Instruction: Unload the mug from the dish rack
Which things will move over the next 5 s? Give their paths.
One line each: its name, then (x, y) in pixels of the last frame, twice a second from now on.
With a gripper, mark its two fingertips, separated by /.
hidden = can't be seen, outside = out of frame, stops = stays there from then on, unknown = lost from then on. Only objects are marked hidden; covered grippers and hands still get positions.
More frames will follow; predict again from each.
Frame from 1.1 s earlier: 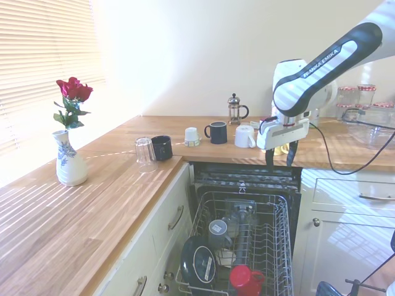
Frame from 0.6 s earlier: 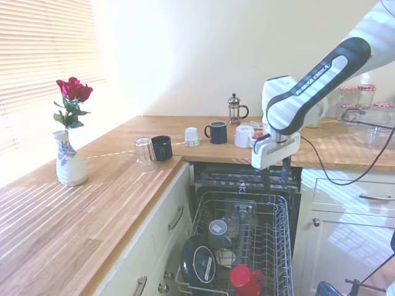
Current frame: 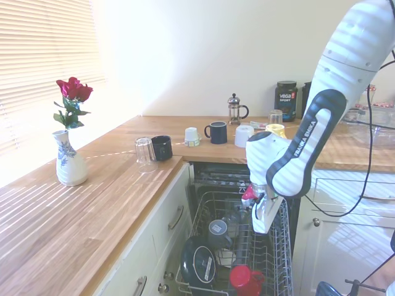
red mug: (246, 282) (246, 282) (245, 282) (241, 282) (243, 282) (239, 281) (236, 266) (237, 223) (243, 168) (238, 151) (238, 145)
gripper: (278, 233)/(271, 250) (261, 258)/(259, 278) (259, 268)/(258, 288) (255, 267)/(256, 286) (251, 262)/(252, 271) (254, 274)/(254, 278) (248, 263)/(248, 264) (246, 233)/(246, 233) (255, 169)/(255, 169) (245, 154)/(245, 154) (247, 154)/(246, 154)

